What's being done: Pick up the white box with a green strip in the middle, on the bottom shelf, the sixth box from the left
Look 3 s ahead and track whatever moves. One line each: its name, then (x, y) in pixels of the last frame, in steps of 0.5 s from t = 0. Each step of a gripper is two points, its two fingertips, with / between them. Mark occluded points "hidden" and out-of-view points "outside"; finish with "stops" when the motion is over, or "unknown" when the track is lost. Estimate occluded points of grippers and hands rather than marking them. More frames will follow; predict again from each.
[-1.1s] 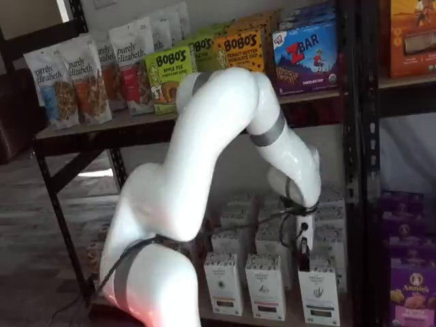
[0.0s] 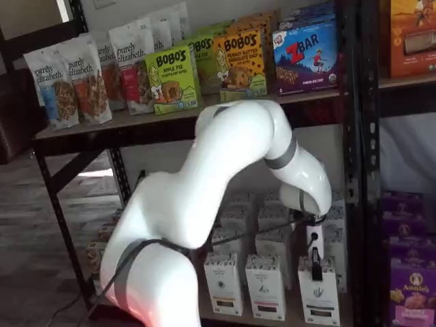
white box with green strip: (319, 292) (319, 292) (319, 292) (318, 292) (315, 293) (307, 297) (294, 300)
gripper: (317, 276)/(317, 254) (318, 283)/(318, 262) (317, 284)/(318, 267) (316, 282)/(316, 267) (314, 281)/(314, 269) (302, 289)/(303, 275) (289, 289)/(290, 274)

